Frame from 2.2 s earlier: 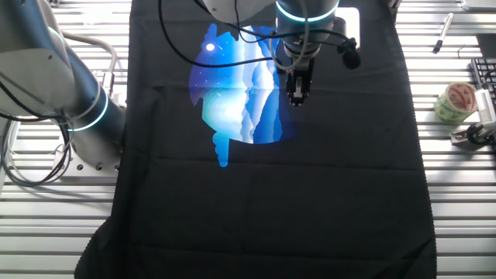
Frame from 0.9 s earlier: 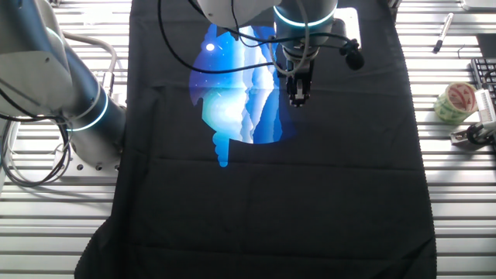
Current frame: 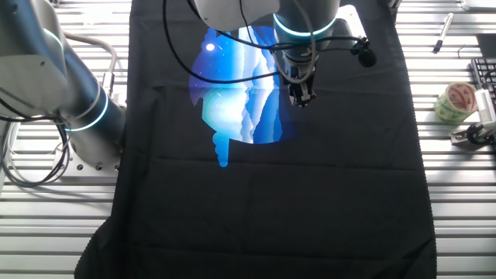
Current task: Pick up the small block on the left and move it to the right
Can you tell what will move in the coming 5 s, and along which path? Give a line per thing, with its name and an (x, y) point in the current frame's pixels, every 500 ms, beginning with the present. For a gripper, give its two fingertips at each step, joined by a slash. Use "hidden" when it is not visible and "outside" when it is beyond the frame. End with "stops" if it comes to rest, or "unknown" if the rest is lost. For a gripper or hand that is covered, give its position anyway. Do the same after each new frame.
small wooden block: (300, 99) (299, 99) (298, 100) (296, 92) (294, 84) (292, 76) (291, 68) (290, 59) (289, 52) stops
black robot gripper: (301, 105)/(298, 95) (301, 105)/(298, 95) (298, 105)/(298, 95) (296, 98)/(296, 87) (294, 90)/(294, 79) (292, 82)/(293, 71) (291, 74)/(292, 63) (290, 66)/(290, 55) (289, 59)/(289, 48) stops

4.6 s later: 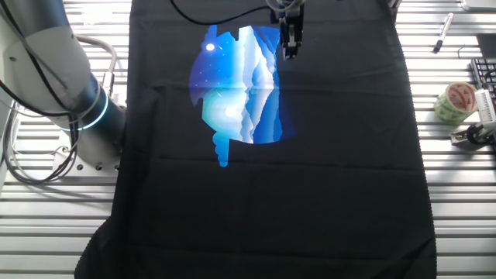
small wooden block: (290, 51) (288, 53) (287, 56) (287, 58) (286, 60) (286, 62) stops
black robot gripper: (290, 57)/(290, 47) (288, 60)/(288, 49) (287, 62)/(287, 51) (287, 64)/(287, 53) (286, 65)/(286, 54) (286, 67)/(286, 56) stops

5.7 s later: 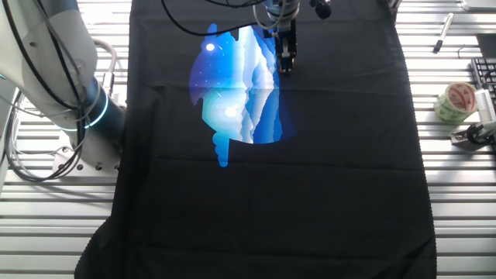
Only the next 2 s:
black robot gripper: (286, 72)/(287, 55) (289, 65)/(290, 47) (290, 60)/(291, 43) stops

